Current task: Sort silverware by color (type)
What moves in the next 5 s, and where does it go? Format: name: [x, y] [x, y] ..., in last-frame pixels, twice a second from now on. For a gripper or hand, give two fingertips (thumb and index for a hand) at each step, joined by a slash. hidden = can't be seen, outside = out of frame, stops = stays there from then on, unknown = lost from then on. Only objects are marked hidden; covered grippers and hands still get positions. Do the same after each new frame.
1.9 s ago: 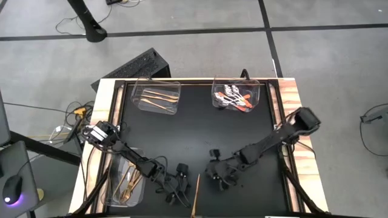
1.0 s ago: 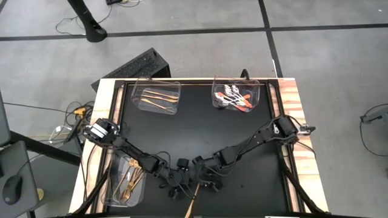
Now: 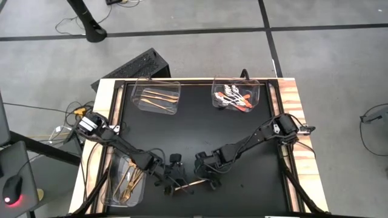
gold knife: [187, 185] [187, 185] [187, 184] [187, 183] [187, 182] [188, 182] [188, 181] [188, 181] [187, 179] [186, 171] [180, 148]
left gripper: [180, 191]/[185, 180] [181, 189]/[185, 181] [182, 186]/[184, 181] [183, 184]/[184, 181] [184, 183]/[185, 181] [185, 182]/[186, 180] [186, 182]/[187, 180] [186, 182]/[187, 180] [187, 180]/[188, 178] [186, 172]/[186, 170] [179, 150]/[178, 148]
right gripper: [204, 182]/[202, 179] [203, 181]/[200, 176] [203, 181]/[198, 173] [201, 181]/[195, 171] [198, 182]/[193, 173] [195, 183]/[191, 174] [194, 182]/[192, 179] [194, 182]/[192, 179] [196, 183]/[192, 174] [199, 178]/[195, 169] [203, 165]/[199, 156]

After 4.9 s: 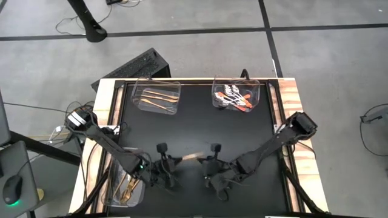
gold knife: [184, 158] [164, 110] [162, 97] [161, 93] [159, 99] stops
left gripper: [182, 160]/[182, 157] [164, 113]/[162, 111] [167, 98]/[166, 96] [165, 94]/[164, 91] [166, 99]/[164, 89] [169, 102]/[168, 93] [172, 113]/[171, 105] [177, 133]/[175, 124] [183, 139]/[181, 132] [192, 142]/[190, 135] [194, 141]/[192, 134]
right gripper: [201, 167]/[197, 159] [211, 155]/[206, 147] [212, 157]/[207, 148] [210, 162]/[204, 154] [210, 165]/[206, 156] [210, 165]/[206, 156] [211, 166]/[206, 157] [212, 167]/[207, 158] stops

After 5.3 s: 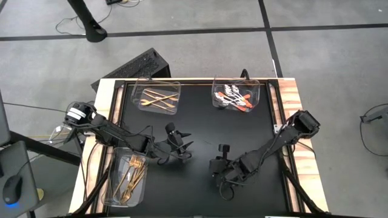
left gripper: [193, 141]/[192, 134] [193, 140]/[191, 133] [182, 131]/[181, 126] [174, 130]/[173, 124] [164, 128]/[164, 123] [160, 127]/[160, 125] stops
right gripper: [212, 171]/[209, 162] [213, 166]/[210, 158] [228, 141]/[225, 137] [231, 140]/[230, 137] [237, 140]/[237, 139] stops

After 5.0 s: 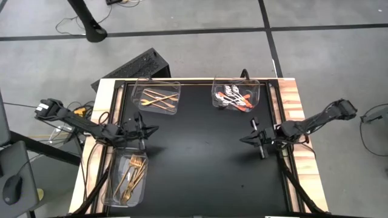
left gripper: [159, 127]/[159, 126] [155, 127]/[155, 125] [153, 126]/[153, 124] [149, 125]/[149, 124] [146, 126]/[146, 124] [149, 126]/[149, 125] stops
right gripper: [239, 140]/[239, 139] [251, 144]/[251, 142] [251, 142]/[251, 140] [251, 141]/[251, 140] [250, 142]/[250, 141] [249, 142]/[249, 141] stops
human hand: outside outside outside outside outside outside outside outside outside [25, 193]/[1, 193] [23, 191]/[4, 184]

